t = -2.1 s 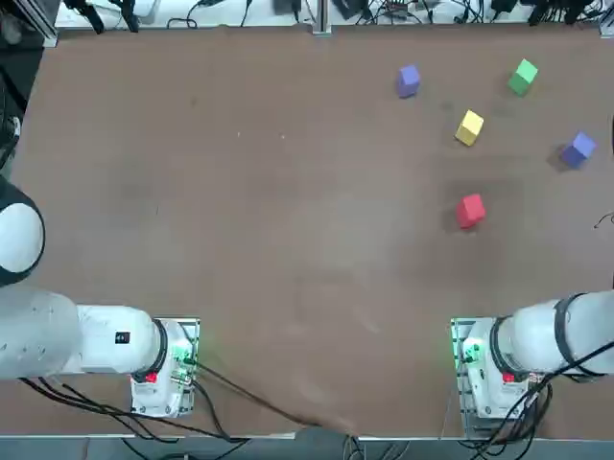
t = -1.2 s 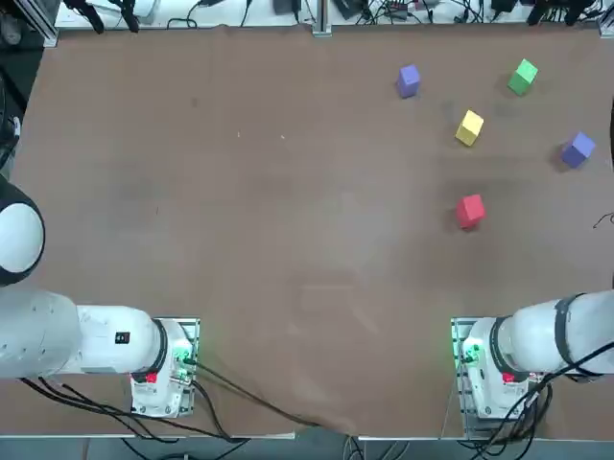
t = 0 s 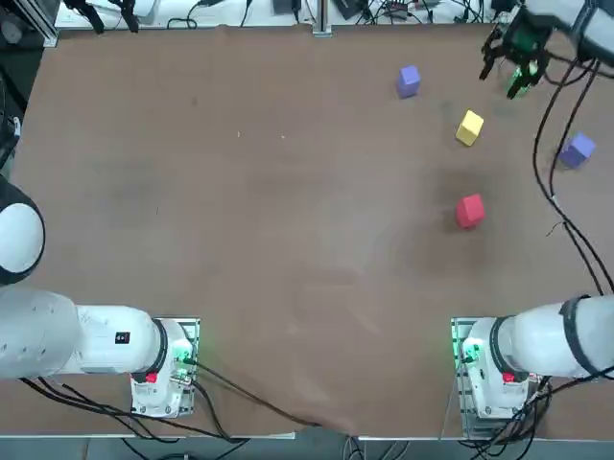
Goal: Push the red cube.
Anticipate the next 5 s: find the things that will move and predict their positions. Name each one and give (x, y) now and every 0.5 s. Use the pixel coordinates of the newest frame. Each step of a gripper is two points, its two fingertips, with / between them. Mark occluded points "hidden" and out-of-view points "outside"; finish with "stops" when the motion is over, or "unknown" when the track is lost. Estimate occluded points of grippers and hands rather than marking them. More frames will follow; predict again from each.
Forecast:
right gripper: (482, 79)/(509, 97) (474, 106)/(501, 127) (462, 124)/(487, 145) (452, 138)/(473, 160) (448, 151)/(466, 172) (450, 162)/(465, 181) (450, 168)/(461, 185) (449, 176)/(457, 192) (447, 184)/(454, 200) (444, 191)/(451, 208) (443, 198)/(450, 215)

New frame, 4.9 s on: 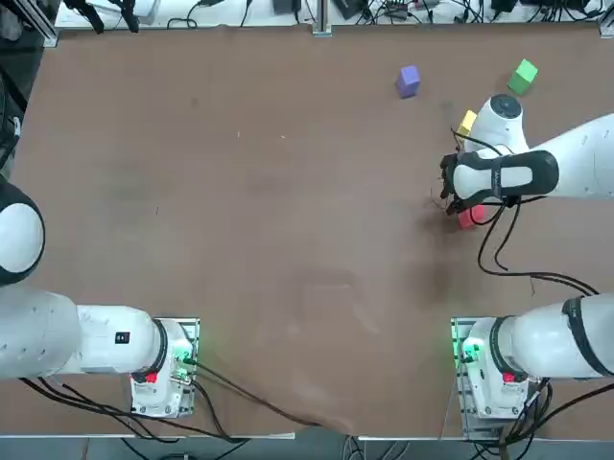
red cube: (471, 211) (471, 211) (471, 211) (471, 211) (473, 210) (480, 209) (493, 207) (504, 207) (522, 208) (537, 211) (554, 213)
right gripper: (442, 197)/(449, 214) (446, 201)/(453, 218) (449, 206)/(455, 221) (451, 209)/(457, 224) (456, 210)/(462, 224) (466, 207)/(472, 222) (480, 204)/(486, 219) (491, 205)/(498, 220) (510, 207)/(516, 222) (525, 208)/(532, 224) (540, 210)/(548, 225)

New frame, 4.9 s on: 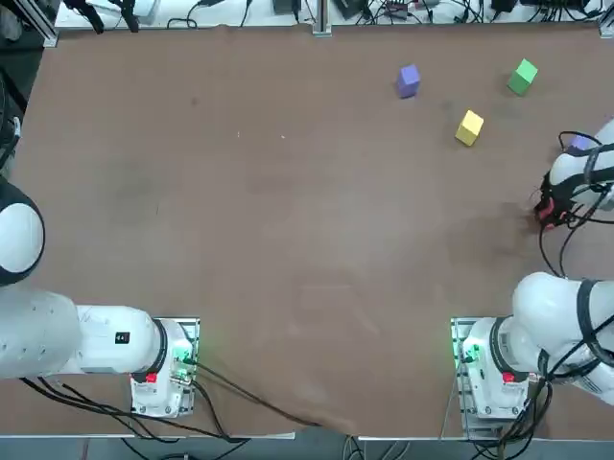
red cube: (549, 213) (568, 214) (579, 217) (586, 218) stops
right gripper: (536, 209)/(543, 224) (553, 213)/(561, 227) (564, 218)/(572, 233) (571, 218)/(579, 234) (563, 204)/(578, 226) (543, 178)/(563, 202) (517, 141)/(541, 162) (508, 109)/(535, 123) (510, 83)/(539, 92) (516, 60)/(548, 63) (520, 42)/(554, 40)

